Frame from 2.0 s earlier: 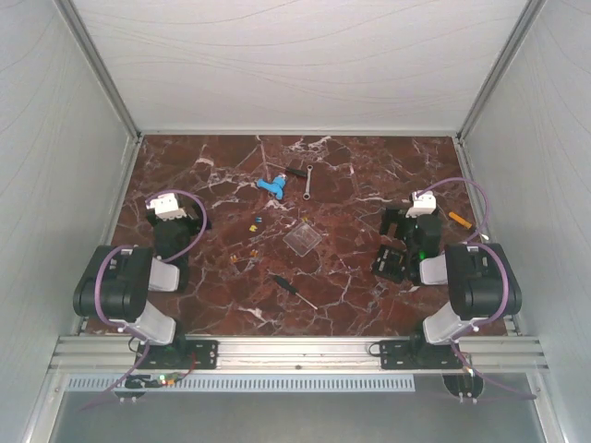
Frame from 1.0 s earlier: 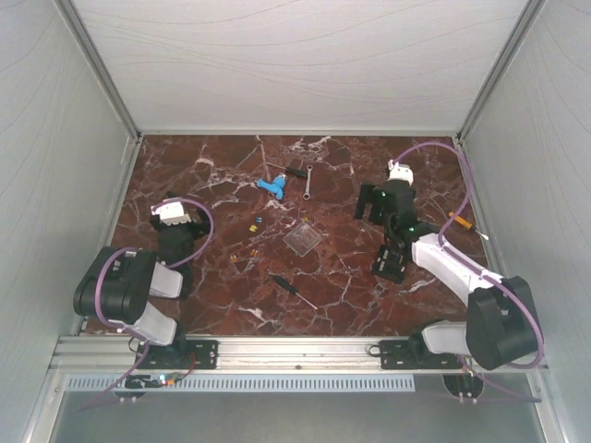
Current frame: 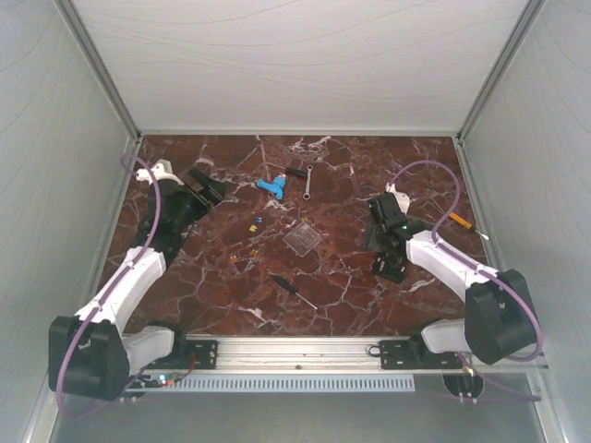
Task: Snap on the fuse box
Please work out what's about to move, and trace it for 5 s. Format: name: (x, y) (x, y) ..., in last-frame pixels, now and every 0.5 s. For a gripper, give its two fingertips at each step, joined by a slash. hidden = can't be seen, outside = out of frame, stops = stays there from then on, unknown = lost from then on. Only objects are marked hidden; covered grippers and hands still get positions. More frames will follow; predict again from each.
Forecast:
black fuse box: (390, 264) (383, 258) (350, 260) (334, 261) stops
small orange blade fuse: (234, 258) (234, 258) (234, 258) (234, 258) (234, 258) (234, 258) (234, 258) (234, 258) (234, 258) (237, 255) (257, 238)
robot's left gripper: (203, 202)/(225, 184) (219, 224)/(240, 210) (230, 238)/(252, 226) (231, 244)/(254, 233) (229, 257)/(250, 250) (223, 259)/(237, 255) (227, 260)/(237, 258) (227, 261)/(237, 259) (229, 258)/(238, 256) (236, 260)/(241, 258) (253, 236)/(257, 232)
robot's right gripper: (370, 243)/(383, 246) (374, 246)/(376, 246) (323, 257)/(324, 256) (319, 259)/(329, 253) (332, 253)/(354, 248) (328, 250)/(357, 242) (328, 247)/(357, 239) (328, 246)/(357, 239) (328, 247)/(357, 240) (326, 248)/(355, 240) (304, 253)/(329, 241)

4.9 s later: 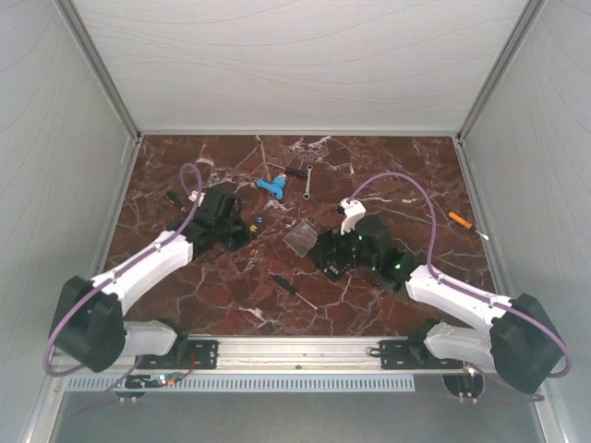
black fuse box: (334, 261) (334, 261) (334, 261) (334, 261) (334, 261) (334, 261) (334, 261) (334, 261) (334, 261) (331, 262) (322, 265)
small orange blade fuse: (254, 240) (273, 229) (282, 226) (286, 225) (288, 224) (300, 225) (335, 232) (345, 240) (346, 243) (346, 245) hidden
robot's left gripper: (250, 240)/(254, 237) (270, 231)/(272, 227) (281, 226)/(282, 221) (284, 227)/(285, 223) (285, 226)/(286, 222) (279, 238)/(285, 223) (289, 258)/(308, 248) (303, 270)/(324, 267) (304, 265)/(318, 263) (307, 260)/(314, 260) (291, 260)/(295, 260)
robot's right gripper: (308, 253)/(333, 241) (286, 246)/(304, 234) (281, 232)/(295, 225) (283, 227)/(293, 223) (285, 224)/(286, 223) (302, 223)/(304, 222) (338, 231)/(340, 231) (346, 241)/(347, 240) (346, 243)/(348, 243) (344, 246)/(346, 246) (332, 259)/(333, 258)

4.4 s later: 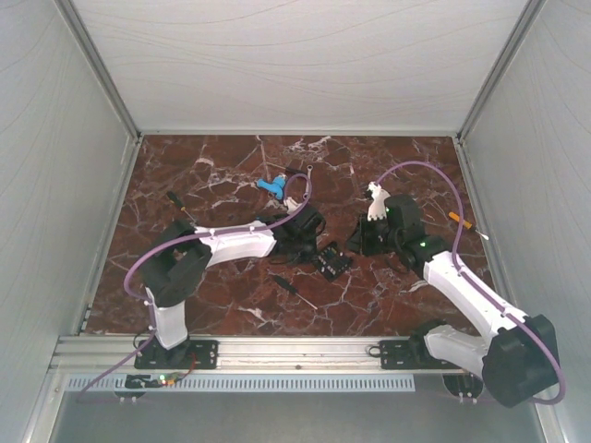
black fuse box: (332, 261) (324, 264) (315, 268) (307, 270) (307, 270) (307, 270) (307, 270) (308, 270) (311, 270) stops
robot's left gripper: (307, 261)/(315, 260) (294, 259)/(298, 259) (280, 265)/(289, 265) (264, 267)/(279, 260) (260, 269)/(278, 258) (259, 270)/(280, 257) (260, 269)/(281, 256) (262, 269)/(282, 255) (263, 269)/(283, 255) (267, 267)/(284, 254) (285, 260)/(296, 253)
robot's right gripper: (345, 245)/(346, 245) (334, 256)/(336, 256) (317, 265)/(319, 264) (306, 263)/(308, 262) (304, 263)/(306, 263) (304, 261)/(305, 261) (303, 262)/(305, 261) (303, 262)/(306, 261) (305, 264)/(309, 262) (309, 261)/(315, 259) (310, 259)/(317, 258)

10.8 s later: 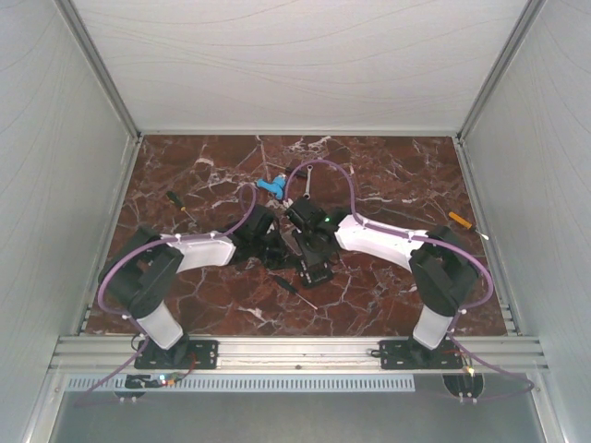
robot's left gripper: (295, 264)/(296, 263) (293, 264)/(298, 260) (291, 263)/(297, 259) (291, 266)/(297, 263) (292, 267)/(297, 264) (292, 267)/(297, 265) (292, 267)/(297, 264) (292, 267)/(297, 264) (293, 267)/(297, 264) (292, 267)/(298, 263) (269, 248)/(282, 243)
robot's right gripper: (310, 263)/(315, 260) (314, 264)/(318, 262) (310, 265)/(313, 263) (308, 265)/(310, 264) (310, 269)/(312, 268) (310, 270)/(311, 269) (311, 264)/(314, 263) (309, 264)/(312, 264) (310, 267)/(311, 267) (307, 267)/(312, 265) (307, 257)/(326, 250)

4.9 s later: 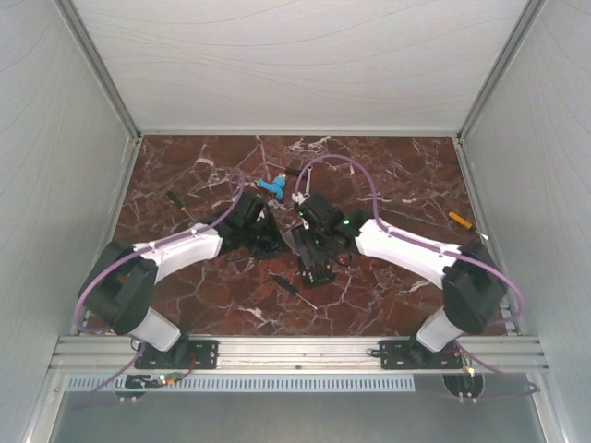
small orange blade fuse: hidden (253, 252) (253, 252) (253, 252) (253, 252) (256, 251) (272, 246) (286, 239) (290, 237) stops
robot's left gripper: (276, 254)/(287, 249) (252, 248)/(268, 247) (248, 251)/(261, 252) (248, 252)/(258, 253) (252, 255)/(258, 256) (255, 257)/(260, 256) (268, 250)/(273, 248) (283, 240)/(286, 236) (291, 239)/(293, 235) stops
robot's right gripper: (305, 262)/(320, 256) (322, 256)/(348, 249) (326, 253)/(352, 246) (325, 252)/(352, 245) (325, 252)/(352, 245) (324, 253)/(350, 247) (301, 261)/(322, 251) (288, 251)/(304, 243) (287, 240)/(298, 234) (288, 236)/(293, 234) (289, 236)/(293, 234)

